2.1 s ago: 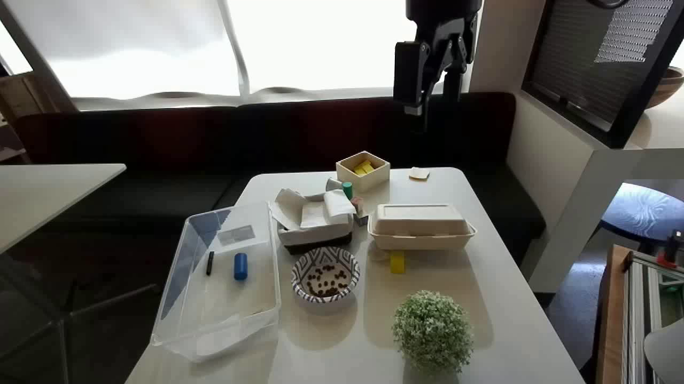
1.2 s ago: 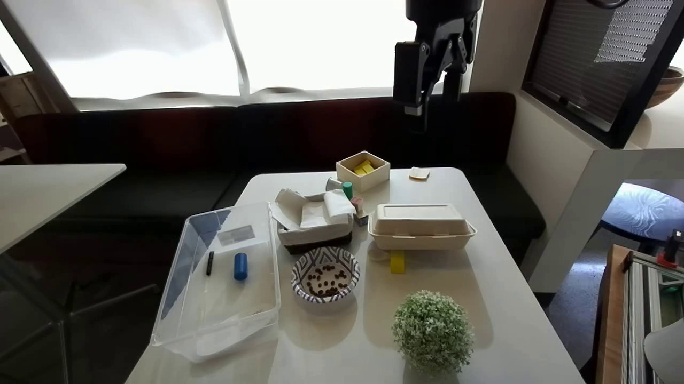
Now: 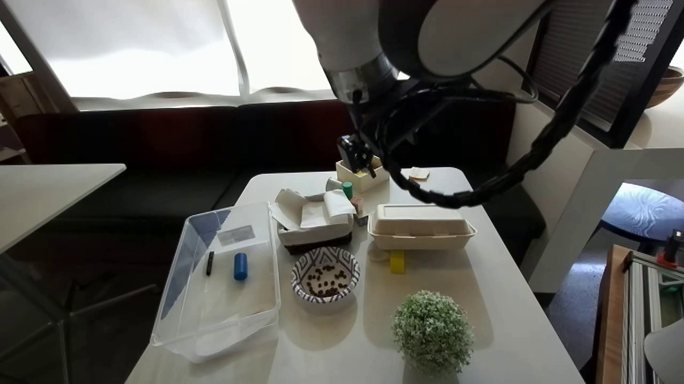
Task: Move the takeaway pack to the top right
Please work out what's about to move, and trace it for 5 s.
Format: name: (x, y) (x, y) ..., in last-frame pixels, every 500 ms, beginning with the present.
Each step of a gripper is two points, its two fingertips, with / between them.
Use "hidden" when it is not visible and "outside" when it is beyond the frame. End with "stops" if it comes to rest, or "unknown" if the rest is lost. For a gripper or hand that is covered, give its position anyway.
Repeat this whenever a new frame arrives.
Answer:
gripper: (410, 141)/(373, 171) (385, 171)/(358, 205) (379, 195)/(359, 229) (382, 202)/(365, 235) (386, 208)/(370, 241) (391, 211)/(377, 245) stops

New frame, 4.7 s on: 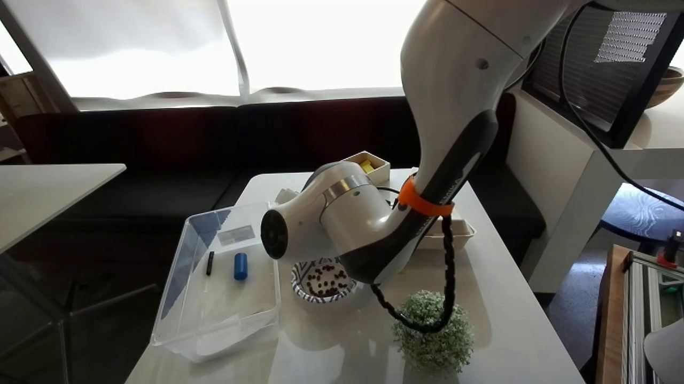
beige clamshell takeaway pack: (421, 227) (423, 223) (425, 217) (433, 202) (414, 182) (388, 160) (361, 138) (334, 134) (311, 132) (289, 136) (270, 149)
gripper: (388, 213)/(377, 246) (388, 212)/(379, 239) (391, 209)/(383, 235) (397, 195)/(387, 220) (393, 170)/(383, 196) (380, 164)/(373, 190) (336, 139)/(335, 165) (305, 135)/(309, 160) (303, 137)/(307, 161) (277, 142)/(283, 167) (269, 154)/(278, 176)

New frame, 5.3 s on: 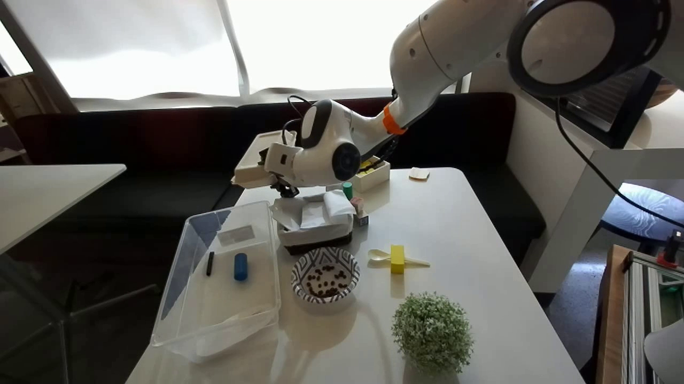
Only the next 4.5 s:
beige clamshell takeaway pack: (264, 159) (265, 165) (266, 172) (268, 177) (269, 180) (272, 181) (280, 180) (286, 179) stops
open white box with paper: (313, 219) (315, 220) (316, 222) (317, 223) (317, 223) (318, 224) (318, 226) (320, 231) (325, 241) (325, 241)
patterned bowl with beans: (326, 276) (326, 277) (326, 278) (326, 278) (326, 278) (326, 279) (327, 283) (330, 290) (337, 305) (337, 305)
gripper: (260, 163)/(272, 185) (258, 166)/(270, 186) (265, 173)/(277, 193) (266, 174)/(277, 195) (268, 170)/(279, 195) (265, 167)/(276, 194) (285, 162)/(293, 189) (292, 175)/(300, 203) (293, 172)/(297, 204) (293, 143)/(293, 179)

